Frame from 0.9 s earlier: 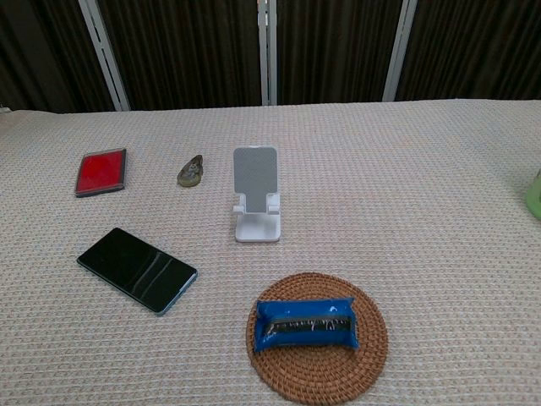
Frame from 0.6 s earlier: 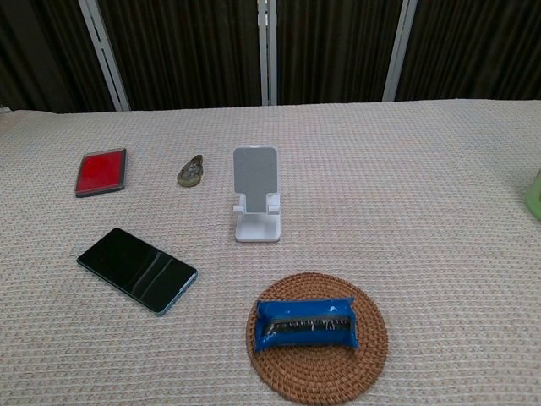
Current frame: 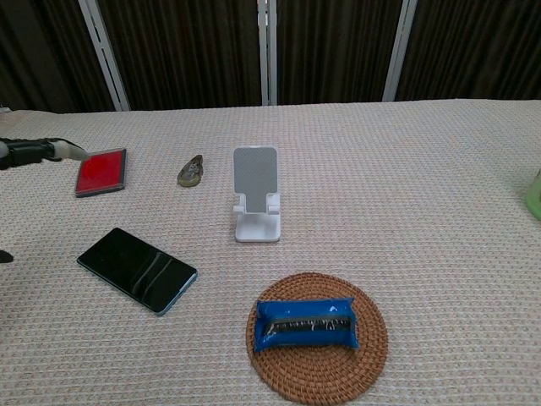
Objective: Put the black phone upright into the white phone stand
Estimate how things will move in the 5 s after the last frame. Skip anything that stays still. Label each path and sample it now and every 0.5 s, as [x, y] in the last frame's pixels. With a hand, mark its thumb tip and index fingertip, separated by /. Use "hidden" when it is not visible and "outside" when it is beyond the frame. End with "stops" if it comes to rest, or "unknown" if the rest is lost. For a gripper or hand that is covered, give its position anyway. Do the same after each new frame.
black phone: [137, 271] [137, 271] [136, 271] [132, 257] [167, 159] [248, 121] [253, 146] [254, 141] [255, 149] [261, 153] [256, 153]
five-fingered robot hand: [12, 258]/[88, 157] [77, 286]/[153, 212] [109, 297]/[173, 241] [113, 283]/[167, 238] [145, 184]/[205, 145] [220, 132]/[289, 135] [229, 159]/[292, 169] [230, 156]/[292, 164] [230, 165]/[295, 173] [228, 165]/[309, 178] [232, 125]/[323, 130]

